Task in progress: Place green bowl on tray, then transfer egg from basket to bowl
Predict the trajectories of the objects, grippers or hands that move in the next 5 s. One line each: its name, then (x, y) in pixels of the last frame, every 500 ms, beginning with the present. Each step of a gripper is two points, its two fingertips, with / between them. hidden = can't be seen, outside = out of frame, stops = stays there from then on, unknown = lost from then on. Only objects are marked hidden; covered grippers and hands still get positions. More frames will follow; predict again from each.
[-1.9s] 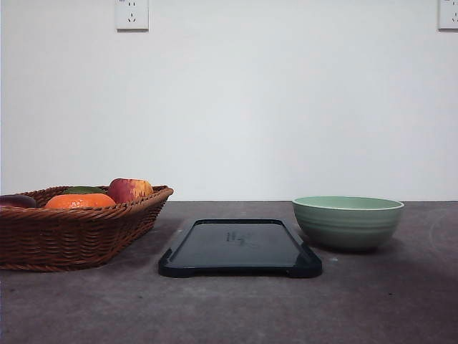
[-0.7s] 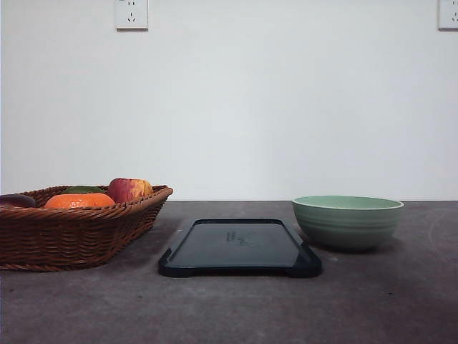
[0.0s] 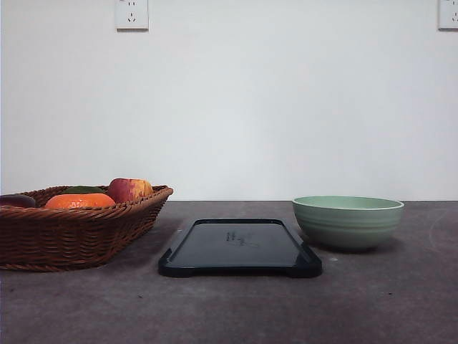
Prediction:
green bowl: (348, 223) (348, 223) (348, 223) (348, 223) (348, 223) (348, 223) (354, 216) (320, 174) (238, 160) (234, 207) (236, 216)
robot's left gripper: outside outside (46, 17)/(61, 0) stops
robot's right gripper: outside (426, 30)/(426, 30) (414, 53)/(436, 59) (415, 102)/(443, 109) (389, 163)/(415, 169) (387, 206)/(405, 210) (397, 224)/(397, 224) (355, 161)/(355, 161) (269, 161)/(269, 161) (268, 201)/(268, 201) (260, 190)/(277, 193)

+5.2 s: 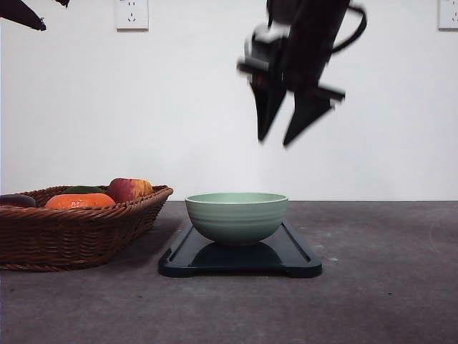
brown egg: hidden hidden hidden hidden hidden hidden hidden hidden (89, 175) (159, 113) (227, 135)
robot's left gripper: (44, 21)/(60, 3) (44, 21)/(60, 4) (43, 28)/(61, 8) (72, 103)/(96, 91) (83, 163)/(113, 159) (82, 209)/(111, 209) (80, 231)/(98, 231) (84, 229)/(96, 229) (86, 174)/(98, 174) (176, 112)/(186, 107) (239, 151)/(251, 147)
robot's right gripper: (256, 143)/(272, 147) (292, 118)/(310, 123) (380, 97)/(400, 103) (389, 96)/(411, 101) (390, 96)/(411, 101) (391, 97)/(412, 102) stops

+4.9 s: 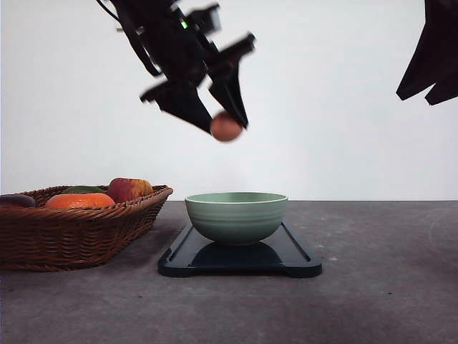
brown egg: (226, 126) (236, 195) (238, 211) hidden hidden hidden hidden hidden hidden hidden hidden
robot's left gripper: (234, 135)/(245, 131) (244, 204)/(256, 202) (244, 223)/(265, 220) (244, 220)/(267, 217) (221, 116)/(241, 109) (145, 103)/(167, 93) (18, 112)/(47, 98) (19, 93)/(19, 93) (11, 86)/(11, 86) outside outside
robot's right gripper: (393, 100)/(414, 105) (393, 100)/(414, 105) (393, 100)/(414, 105) (394, 102)/(416, 107) (397, 106)/(418, 110) (397, 106)/(418, 110) (393, 101)/(415, 106) (400, 101)/(401, 102) stops

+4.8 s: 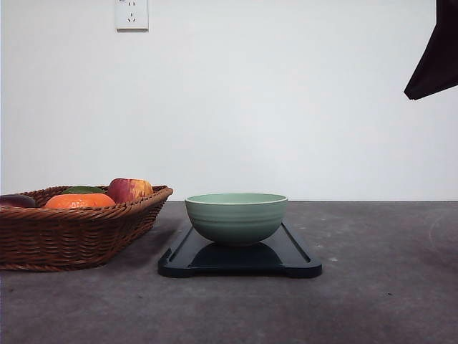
robot's right gripper: (399, 100)/(400, 100) (399, 99)/(400, 100) (411, 94)/(412, 94) outside outside stops

